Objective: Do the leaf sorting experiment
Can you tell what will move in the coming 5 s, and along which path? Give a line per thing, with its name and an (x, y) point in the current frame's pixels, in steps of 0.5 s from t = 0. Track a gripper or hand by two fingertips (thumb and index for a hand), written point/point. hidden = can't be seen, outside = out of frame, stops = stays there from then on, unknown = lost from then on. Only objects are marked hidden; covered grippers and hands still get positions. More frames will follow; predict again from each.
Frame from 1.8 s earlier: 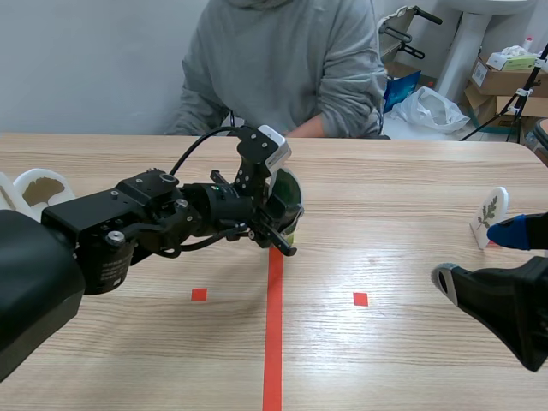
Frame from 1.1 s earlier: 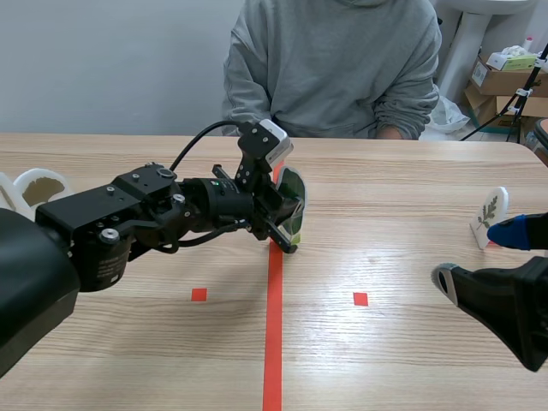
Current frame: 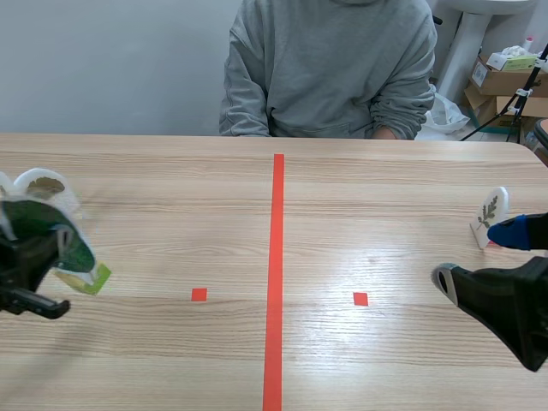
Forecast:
broad green leaf card with green brick: (51, 244) (2, 281) (2, 275) (2, 277) hidden hidden (2, 277) hidden hidden hidden hidden
maple leaf card with green brick: hidden hidden hidden hidden hidden hidden hidden hidden (271, 214) (275, 238) (275, 239)
hand on the left: outside outside outside outside outside outside outside outside (265, 193)/(270, 207) (265, 219)/(269, 236) (259, 229)/(253, 260)
robot's left gripper: (57, 231)/(57, 231) outside outside outside outside outside (72, 207)/(148, 257) (111, 210)/(188, 256) (120, 216)/(195, 263) stops

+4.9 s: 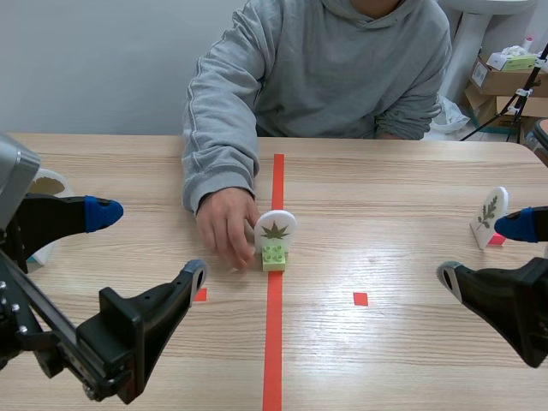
hand on the left: (259, 229)/(252, 259) (262, 231)/(257, 261) (264, 233)/(267, 251) (259, 233)/(259, 245) (276, 123)/(262, 134) (292, 123)/(301, 134) outside outside outside outside outside
robot's left gripper: (120, 216)/(195, 263) (120, 216)/(195, 263) (120, 216)/(195, 263) (120, 216)/(195, 263) (120, 217)/(195, 264) (120, 217)/(195, 264) (125, 207)/(195, 255) (192, 206)/(238, 245) (241, 206)/(281, 246) (260, 200)/(299, 240) (269, 213)/(281, 225)

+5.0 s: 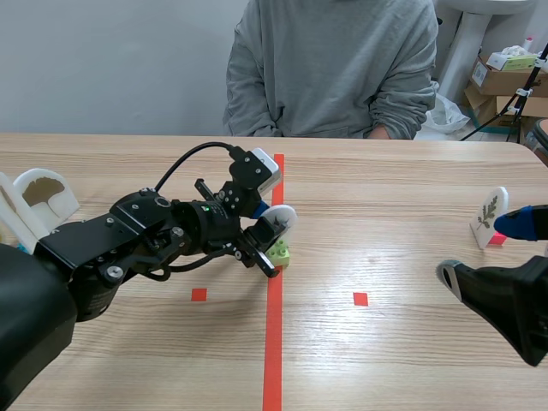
maple leaf card with green brick: (277, 235) (258, 222) (240, 210) (199, 204) (126, 208) (97, 209) stops
hand on the left: outside outside outside outside outside outside outside outside outside (289, 135)/(283, 143) (294, 162)/(270, 171)
robot's left gripper: (269, 213)/(281, 225) (275, 218)/(275, 219) (261, 210)/(262, 211) (165, 199)/(166, 199) (105, 203)/(106, 203) (88, 200)/(90, 200) (65, 195)/(110, 200) (24, 124)/(99, 140) (106, 185)/(173, 228) (113, 239)/(175, 286) (113, 244)/(175, 290)

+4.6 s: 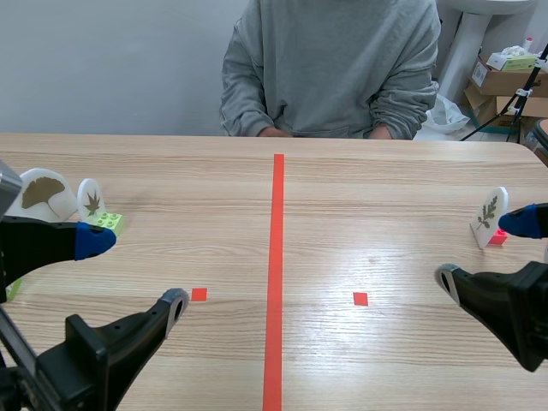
hand on the left: (289, 135)/(283, 143) (296, 169)/(267, 178) (302, 203)/(251, 213) (311, 223)/(231, 236) outside outside outside outside outside outside outside
robot's right gripper: (445, 266)/(507, 222) (447, 269)/(509, 224) (447, 269)/(509, 224) (447, 269)/(509, 224) (447, 269)/(509, 224) (447, 269)/(509, 224) (447, 269)/(509, 224) (452, 282)/(514, 234) (452, 231)/(513, 192) (360, 214)/(402, 179) (289, 191)/(328, 155)

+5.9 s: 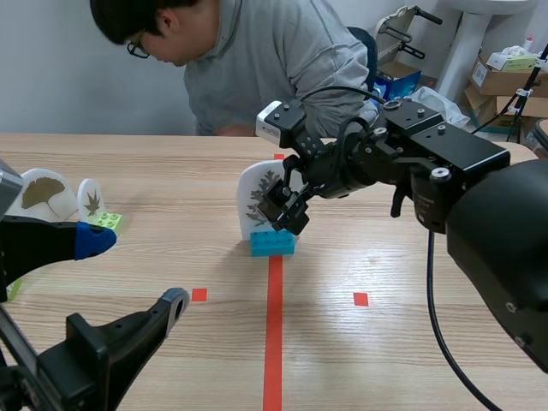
lobed leaf card with blue brick: (270, 208) (270, 208) (271, 206) (344, 180) (411, 191) (473, 226) (504, 259) stops
robot's right gripper: (262, 202)/(286, 179) (270, 197)/(281, 186) (275, 194)/(278, 191) (297, 165)/(300, 163) (462, 203)/(466, 202) (538, 224)/(543, 225) (520, 252)/(525, 252) (502, 251)/(542, 256) (476, 235)/(545, 233) (531, 165)/outside (437, 157)/(496, 143)

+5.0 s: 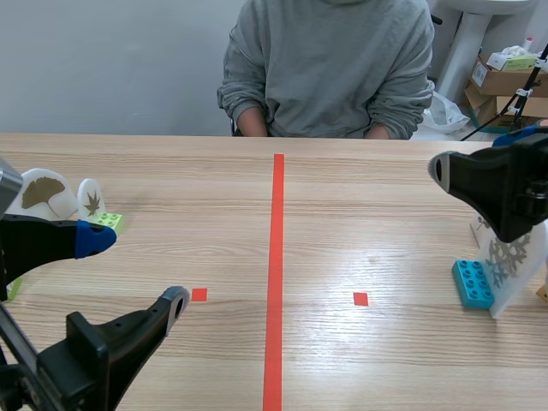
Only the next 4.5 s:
hand on the left: outside (289, 216)/(255, 226) (294, 221)/(258, 229) (298, 158)/(274, 164) outside outside outside outside outside outside
robot's left gripper: (113, 242)/(176, 289) (113, 242)/(176, 289) (114, 230)/(177, 275) stops
robot's right gripper: (441, 159)/(500, 144) (380, 186)/(433, 166) (410, 290)/(451, 257) (413, 297)/(452, 265) (420, 302)/(459, 268) (420, 302)/(459, 268) (415, 292)/(455, 260) (415, 292)/(455, 260) (420, 285)/(461, 252) (428, 203)/(476, 160)

